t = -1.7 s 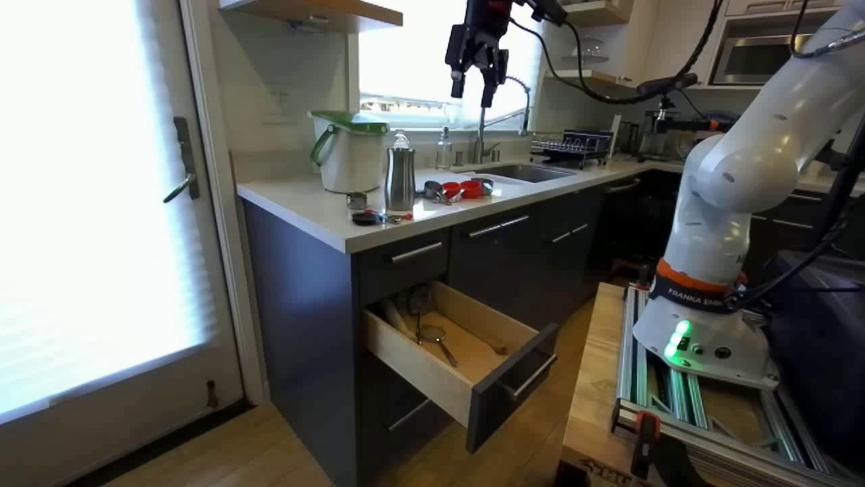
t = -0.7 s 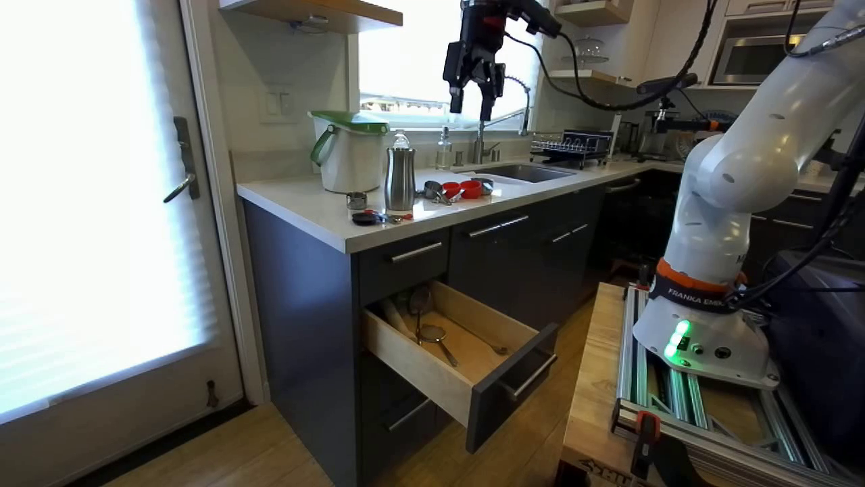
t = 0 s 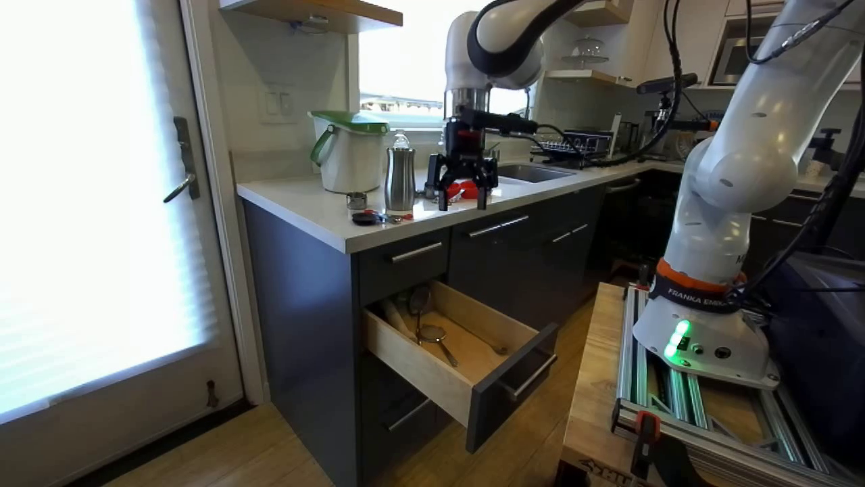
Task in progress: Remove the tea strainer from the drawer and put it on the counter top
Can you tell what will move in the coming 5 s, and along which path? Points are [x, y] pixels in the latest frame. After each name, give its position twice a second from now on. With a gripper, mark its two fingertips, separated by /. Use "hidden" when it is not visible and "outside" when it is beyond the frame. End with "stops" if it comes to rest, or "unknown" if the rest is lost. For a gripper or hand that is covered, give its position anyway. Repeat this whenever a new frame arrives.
gripper: [481, 210]/[446, 211] [486, 246]/[449, 246] [484, 245]/[447, 245] [479, 268]/[443, 270] [477, 302]/[441, 306] [471, 325]/[436, 328] [463, 339]/[430, 342] [459, 342]/[433, 345] [448, 344]/[440, 346] [446, 347]/[440, 348] [449, 347]/[433, 350]

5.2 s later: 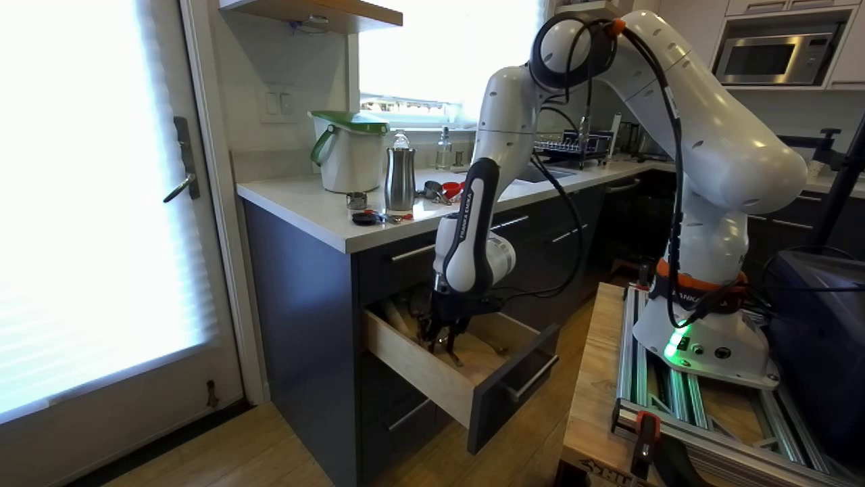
metal tea strainer: [438, 342] [439, 342] [439, 342] [439, 342] [439, 342] [441, 341] [442, 337] [443, 333] [453, 327] [463, 313] [458, 277]
gripper: [449, 347]/[432, 351] [450, 343]/[427, 347] [452, 340]/[431, 344] [452, 344]/[437, 347] [452, 346]/[440, 349] [448, 345]/[444, 346] [448, 345]/[444, 346] [449, 338]/[445, 339] [460, 332]/[456, 333] [473, 314]/[469, 316] [469, 281]/[466, 282]

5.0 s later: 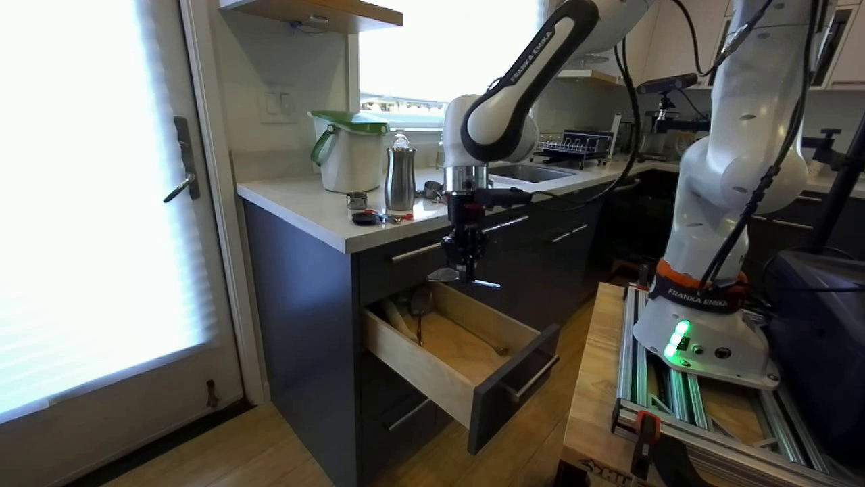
metal tea strainer: [458, 277] [444, 241] [435, 224] [421, 209] [381, 166] [339, 175] [323, 183] [318, 192] [318, 201] [322, 208] [324, 212]
gripper: [469, 281]/[466, 282] [453, 242]/[449, 243] [450, 235]/[447, 236] [432, 215]/[429, 215] [394, 173]/[389, 172] [350, 177]/[345, 177] [330, 186]/[324, 186] [331, 192]/[326, 193] [326, 203]/[321, 203] [332, 211]/[328, 212] [334, 213]/[330, 214]

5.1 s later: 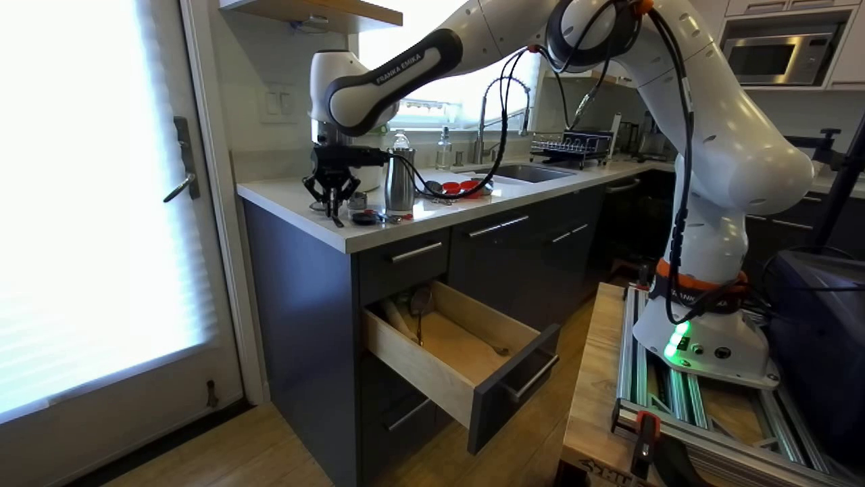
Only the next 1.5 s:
gripper: [335, 214]/[331, 215] [346, 211]/[321, 213] [333, 182]/[302, 182] [357, 157]/[326, 151]

